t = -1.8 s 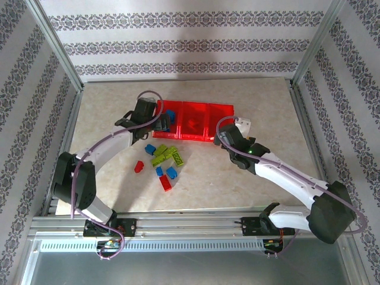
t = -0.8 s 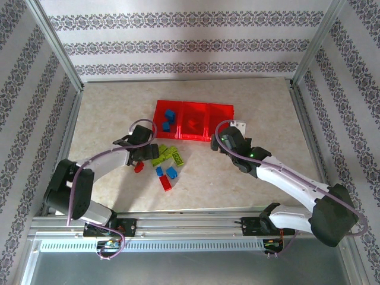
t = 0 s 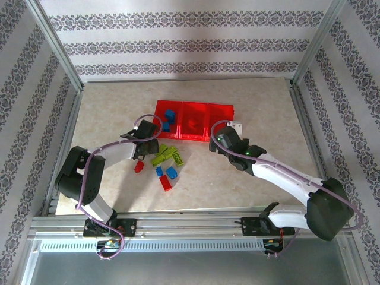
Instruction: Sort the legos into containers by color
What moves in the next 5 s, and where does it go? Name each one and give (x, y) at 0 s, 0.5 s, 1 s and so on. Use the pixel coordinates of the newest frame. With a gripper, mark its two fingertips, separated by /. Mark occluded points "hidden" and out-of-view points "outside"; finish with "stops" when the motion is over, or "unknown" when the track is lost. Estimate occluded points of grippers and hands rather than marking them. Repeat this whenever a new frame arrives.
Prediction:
robot's left gripper: (142, 149)/(154, 147) (141, 149)/(151, 147) (141, 148)/(147, 147) (142, 134)/(147, 133) (157, 112)/(163, 111) (158, 115)/(166, 113) (152, 114)/(165, 112) (131, 126)/(151, 119) (119, 137)/(139, 129) (118, 140)/(138, 132) (120, 141)/(140, 132)
robot's right gripper: (216, 140)/(237, 142) (198, 141)/(220, 140) (179, 152)/(195, 148) (176, 158)/(190, 154) (175, 159)/(189, 154) (175, 159)/(189, 155) (176, 160)/(189, 156) (174, 159)/(186, 155) (176, 161)/(184, 158) (183, 158)/(189, 157) (204, 134)/(210, 134)

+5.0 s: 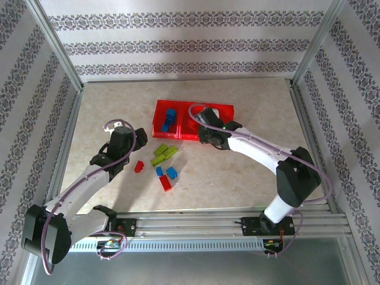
lime green lego brick: (170, 152) (170, 152) (170, 152) (170, 152) (170, 152) (170, 152) (170, 152) hidden (179, 156) stops
robot's right gripper: (204, 134)/(209, 134) (217, 129)/(223, 129) (216, 126)/(223, 126) (215, 123)/(224, 123) (186, 136)/(208, 134) (168, 151)/(188, 146) (166, 152)/(185, 148) (167, 151)/(187, 148) (177, 153)/(197, 151) (181, 154)/(202, 152) (176, 154)/(195, 152)

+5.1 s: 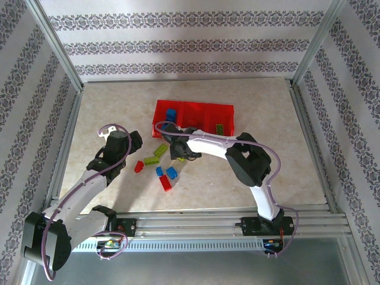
lime green lego brick: (179, 156) hidden hidden hidden hidden hidden hidden hidden hidden (216, 119) (216, 119)
robot's left gripper: (115, 145)/(134, 135) (115, 145)/(134, 135) (116, 146)/(135, 136) (117, 146)/(136, 137) (117, 146)/(136, 137) (118, 146)/(137, 137) (118, 146)/(137, 137) (120, 149)/(139, 140) (124, 163)/(142, 155) (124, 166)/(142, 157) (123, 167)/(142, 158)
robot's right gripper: (178, 154)/(195, 153) (185, 157)/(193, 156) (188, 149)/(193, 148) (215, 125)/(221, 126) (219, 124)/(225, 124) (215, 120)/(222, 120) (215, 119)/(224, 120) (205, 131)/(217, 130) (176, 167)/(188, 163) (164, 188)/(174, 181) (163, 190)/(173, 183)

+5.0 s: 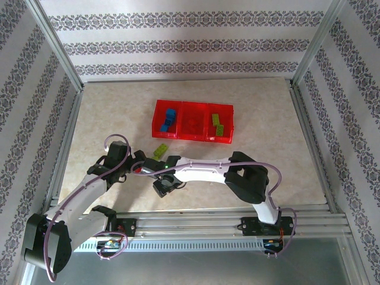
robot's left gripper: (123, 167)/(142, 158) (123, 167)/(141, 158) (123, 167)/(141, 158) (122, 167)/(140, 157) (122, 166)/(141, 157) (123, 167)/(141, 158) (123, 167)/(142, 159) (125, 165)/(143, 158) (128, 167)/(142, 163) (131, 168)/(143, 165) (133, 169)/(142, 167)
robot's right gripper: (163, 190)/(173, 183) (164, 189)/(170, 184) (169, 184)/(174, 180) (187, 142)/(193, 140) (193, 116)/(199, 115) (193, 119)/(200, 117) (194, 122)/(203, 120) (193, 117)/(207, 114) (199, 119)/(222, 115) (207, 115)/(231, 113) (207, 114)/(231, 112)

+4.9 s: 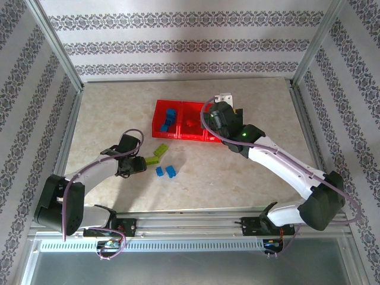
small red lego brick: hidden (138, 167) hidden hidden hidden hidden hidden hidden (198, 124) stops
robot's left gripper: (133, 169)/(142, 167) (135, 167)/(139, 166) (140, 147)/(144, 146) (168, 120)/(172, 119) (188, 117)/(192, 118) (194, 121)/(197, 122) (193, 123)/(200, 124) (191, 124)/(199, 125) (166, 134)/(186, 136) (145, 154)/(166, 152) (148, 165)/(165, 163)
robot's right gripper: (207, 114)/(231, 112) (207, 114)/(231, 112) (210, 118)/(234, 117) (217, 118)/(241, 119) (227, 120)/(250, 123) (229, 120)/(253, 124) (229, 120)/(253, 124) (229, 121)/(252, 125) (229, 121)/(252, 125) (227, 123)/(250, 127) (225, 123)/(248, 127)

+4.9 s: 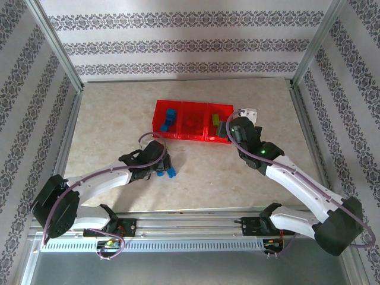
small blue lego brick: (159, 171) hidden hidden hidden hidden hidden hidden (170, 124) (172, 127) stops
robot's left gripper: (147, 163)/(166, 161) (148, 168)/(162, 167) (150, 172)/(160, 170) (152, 172)/(157, 171) (151, 149)/(156, 149) (159, 116)/(164, 117) (159, 111)/(163, 112) (158, 115)/(165, 115) (158, 116)/(167, 116) (151, 123)/(165, 122) (153, 145)/(174, 144)

